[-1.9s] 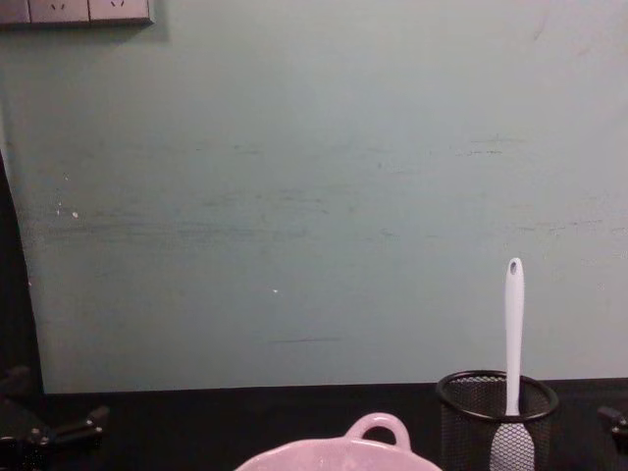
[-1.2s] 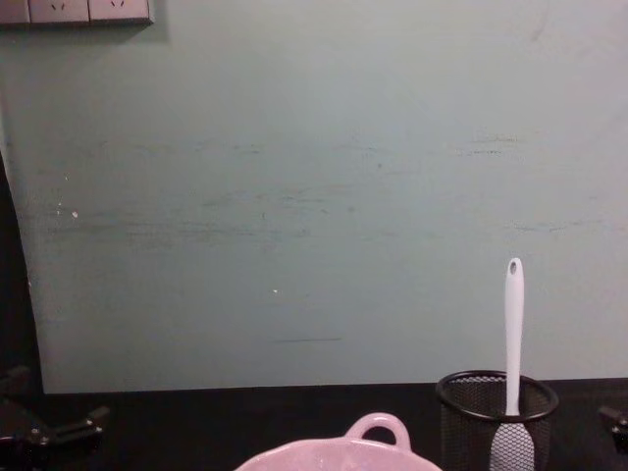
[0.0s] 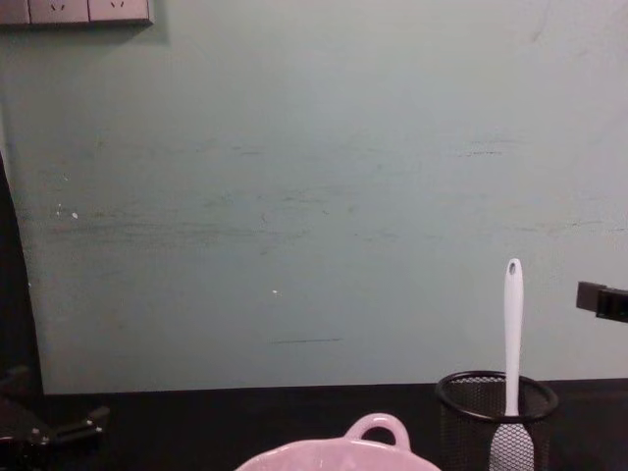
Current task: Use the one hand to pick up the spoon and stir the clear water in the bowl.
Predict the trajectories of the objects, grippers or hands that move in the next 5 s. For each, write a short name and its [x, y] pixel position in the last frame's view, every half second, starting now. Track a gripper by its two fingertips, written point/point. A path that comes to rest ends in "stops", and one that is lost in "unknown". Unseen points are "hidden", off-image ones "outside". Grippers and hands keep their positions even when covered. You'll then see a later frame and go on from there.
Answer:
white silicone spatula: [512, 385] [512, 385] [512, 385] [512, 385] [512, 385] [512, 385] [513, 384] [515, 368] [515, 302] [504, 240] [436, 213]
robot's right gripper: [584, 295]/outside [533, 293]/[593, 300] [503, 289]/[562, 302] [483, 289]/[541, 301] [481, 288]/[538, 300] [491, 290]/[527, 298] [509, 293]/[517, 295] [507, 280]/[515, 282] [509, 202]/[517, 202] [506, 135]/[515, 134] [449, 84]/[457, 83]

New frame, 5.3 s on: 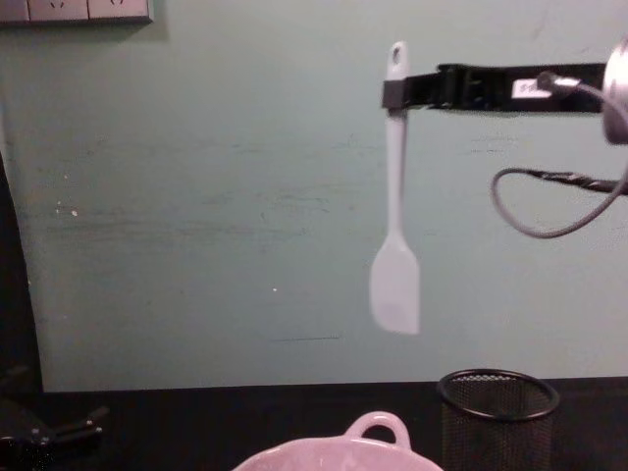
white silicone spatula: [395, 196] [322, 272] [320, 287] [305, 296] [290, 318] [289, 377] [287, 403] [305, 404] [337, 404] [300, 401] [306, 399]
robot's right gripper: [392, 94]/[400, 94] [310, 162]/[318, 162] [307, 178]/[315, 178] [297, 177]/[305, 177] [275, 210]/[283, 209] [272, 273]/[281, 270] [270, 310]/[278, 306] [289, 311]/[297, 307] [325, 311]/[333, 307] [284, 303]/[293, 298] [260, 302]/[269, 298]

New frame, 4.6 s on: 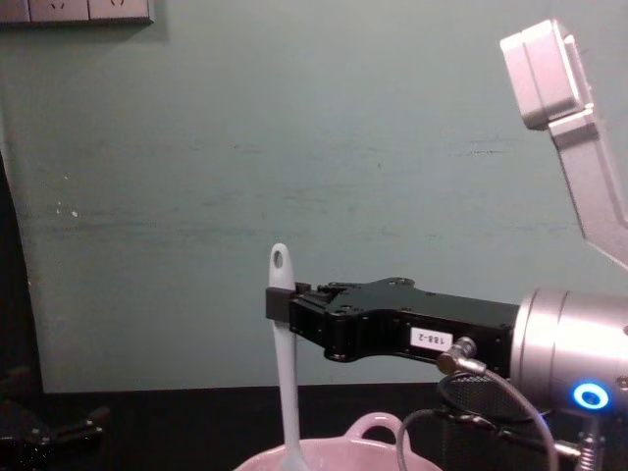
white silicone spatula: [289, 400] [311, 399] [332, 398] [353, 396] [306, 398] [258, 400] [276, 386] [330, 386] [297, 418] [294, 415] [316, 407]
robot's right gripper: [276, 300]/[285, 296] [261, 300]/[270, 296] [293, 284]/[302, 280] [333, 299]/[341, 295] [297, 292]/[306, 287] [239, 300]/[249, 295] [255, 290]/[264, 286] [320, 288]/[329, 284] [285, 316]/[295, 311] [259, 319]/[269, 314] [303, 307]/[312, 303]

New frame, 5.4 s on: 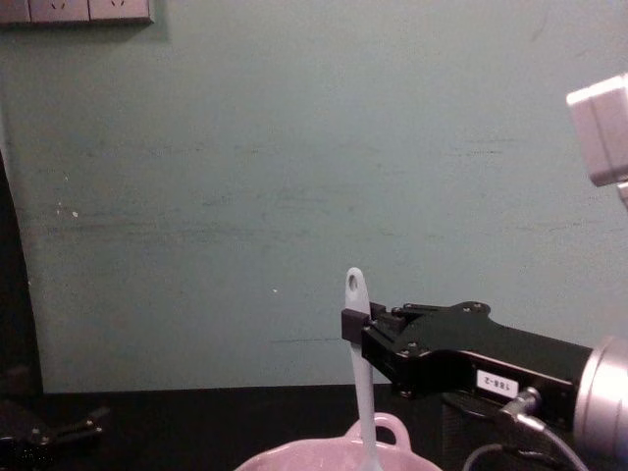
white silicone spatula: [367, 422] [352, 417] [337, 411] [348, 413] [373, 418] [361, 411] [350, 404] [332, 411] [304, 432] [273, 420] [282, 433]
robot's right gripper: [348, 319]/[358, 314] [313, 329]/[323, 324] [283, 329]/[293, 324] [342, 307]/[350, 303] [338, 328]/[348, 323] [253, 319]/[264, 314] [287, 310]/[297, 305] [333, 313]/[343, 308] [271, 337]/[282, 331] [260, 311]/[271, 306] [331, 315]/[340, 310]

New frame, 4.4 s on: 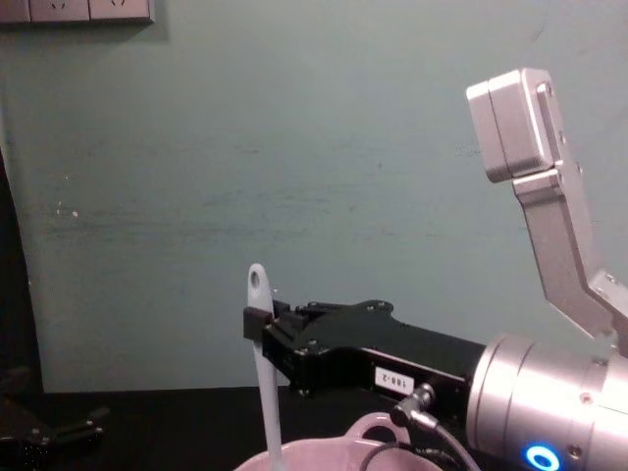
white silicone spatula: [271, 417] [280, 431] [290, 444] [298, 451] [301, 427] [321, 393] [341, 359] [355, 311] [366, 258] [388, 221] [423, 212]
robot's right gripper: [254, 317]/[264, 311] [316, 313]/[325, 308] [344, 329]/[354, 323] [256, 358]/[267, 352] [267, 329]/[277, 324] [326, 321]/[335, 317] [325, 260]/[335, 257] [330, 205]/[340, 202] [343, 143]/[353, 141] [366, 103]/[376, 102] [413, 100]/[423, 99]

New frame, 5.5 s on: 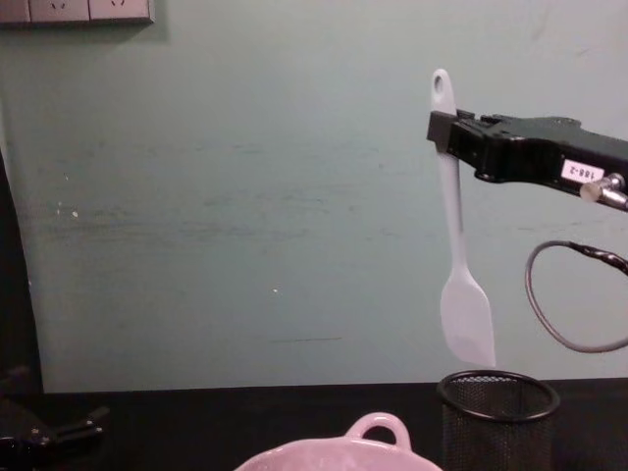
white silicone spatula: [455, 227] [477, 251] [493, 288] [510, 318] [522, 342] [534, 367] [537, 382] [538, 392] stops
robot's right gripper: [439, 126]/[448, 124] [460, 153]/[469, 151] [479, 194]/[488, 192] [509, 217]/[517, 216] [550, 245]/[559, 247] [559, 271]/[568, 273] [563, 292]/[573, 295] [558, 290]/[575, 295] [538, 283]/[588, 298] [535, 281]/[607, 299] [553, 293]/[626, 304]

